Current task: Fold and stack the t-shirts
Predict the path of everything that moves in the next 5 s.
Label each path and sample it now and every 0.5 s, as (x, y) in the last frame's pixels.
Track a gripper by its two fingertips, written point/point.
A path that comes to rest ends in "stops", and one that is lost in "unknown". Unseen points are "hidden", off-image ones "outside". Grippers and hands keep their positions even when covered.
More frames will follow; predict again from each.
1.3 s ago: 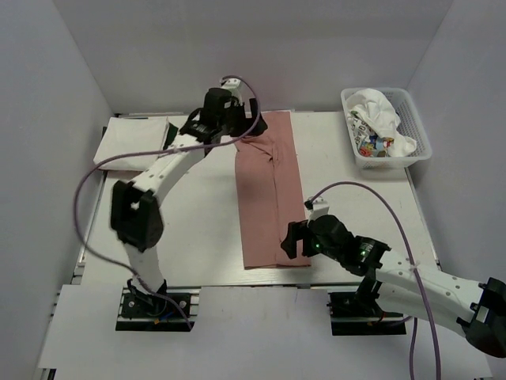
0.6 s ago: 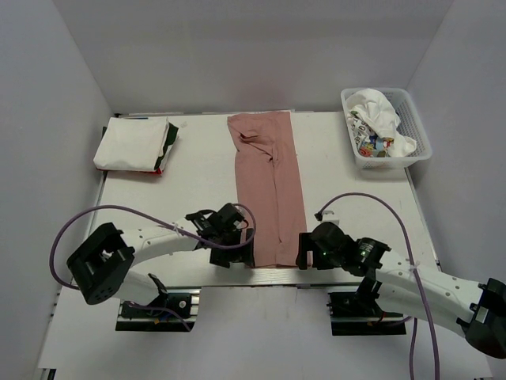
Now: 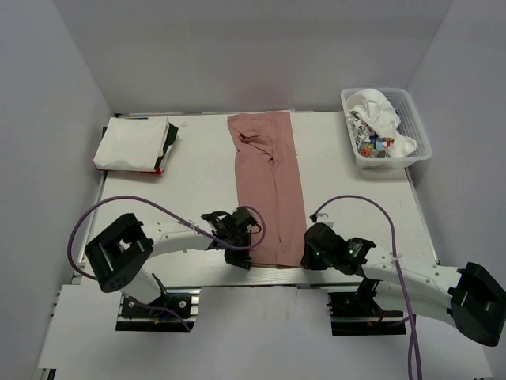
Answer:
pink printed t-shirt: (270, 188) (268, 176) (267, 165) (266, 162) (266, 160) (266, 160) (266, 160) (267, 170) (269, 174) (268, 166) (265, 160)
robot's left gripper: (249, 267)/(249, 267) (251, 241)/(251, 241) (241, 182)/(241, 182) (238, 170)/(238, 170) (217, 162)/(240, 156) (224, 205)/(243, 200) (241, 205)/(241, 205) (242, 215)/(242, 215) (243, 206)/(243, 206) (237, 154)/(237, 154) (233, 130)/(233, 130)
robot's right gripper: (302, 262)/(305, 262) (301, 234)/(301, 234) (300, 181)/(300, 181) (292, 163)/(292, 163) (283, 157)/(305, 160) (290, 198)/(311, 202) (292, 200)/(300, 202) (299, 214)/(299, 214) (302, 206)/(302, 206) (303, 160)/(303, 160) (297, 135)/(297, 135)

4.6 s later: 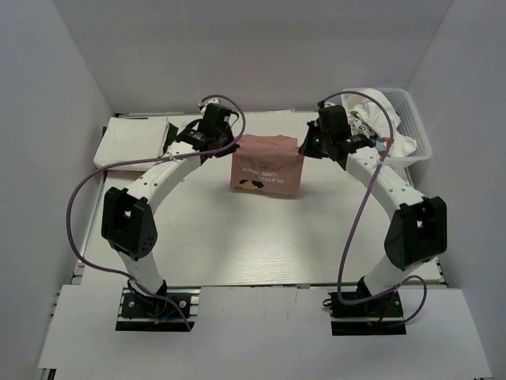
pink printed t-shirt: (267, 165) (264, 158) (262, 156) (262, 156) (262, 156) (258, 155) (209, 146) (176, 144) (168, 126) (154, 137) (139, 140)
robot's left gripper: (233, 148)/(233, 148) (235, 131)/(235, 131) (219, 134)/(239, 126) (224, 137)/(245, 133) (228, 151)/(245, 150) (238, 151)/(238, 151) (194, 132)/(194, 132) (166, 123)/(166, 123) (156, 101)/(156, 101) (134, 110)/(134, 110) (109, 124)/(109, 124)
robot's right gripper: (301, 150)/(301, 150) (297, 135)/(297, 135) (290, 130)/(310, 132) (269, 148)/(287, 148) (272, 159)/(289, 159) (282, 158)/(301, 158) (299, 167)/(321, 168) (304, 162)/(327, 163) (303, 164)/(326, 166) stops

